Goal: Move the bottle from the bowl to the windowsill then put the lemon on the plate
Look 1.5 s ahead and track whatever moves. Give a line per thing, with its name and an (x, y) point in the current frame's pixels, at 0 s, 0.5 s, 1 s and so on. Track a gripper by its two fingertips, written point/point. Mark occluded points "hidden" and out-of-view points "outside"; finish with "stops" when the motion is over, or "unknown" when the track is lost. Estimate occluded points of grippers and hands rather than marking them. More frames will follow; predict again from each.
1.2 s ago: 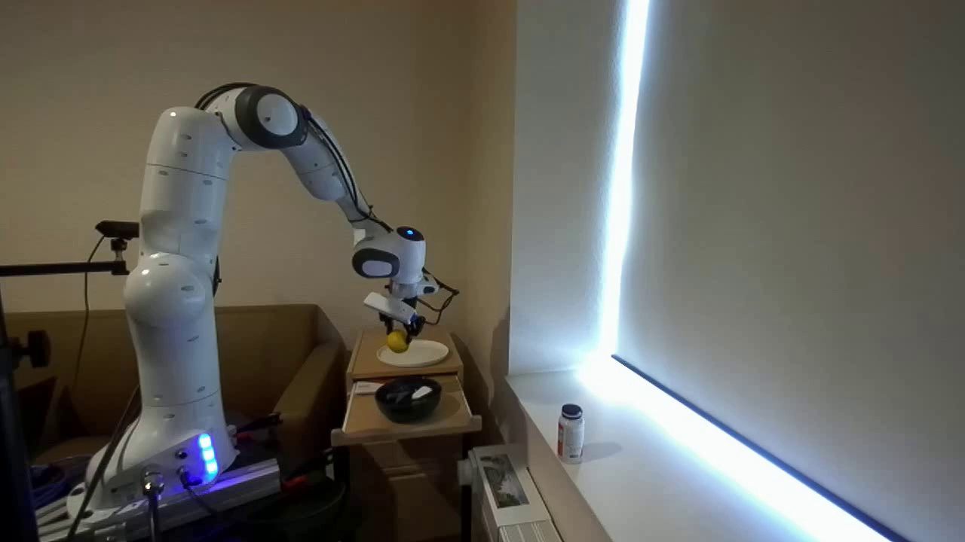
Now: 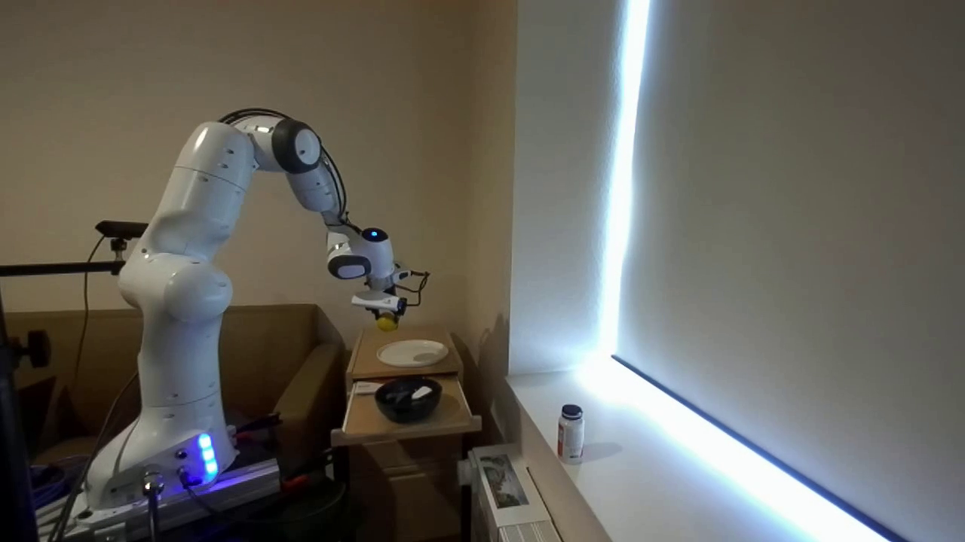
yellow lemon: (386, 322) (395, 334) (404, 346) (419, 348)
gripper: (397, 321)/(379, 319) (401, 329)/(384, 328) (413, 333)/(397, 334) (419, 331)/(401, 331)

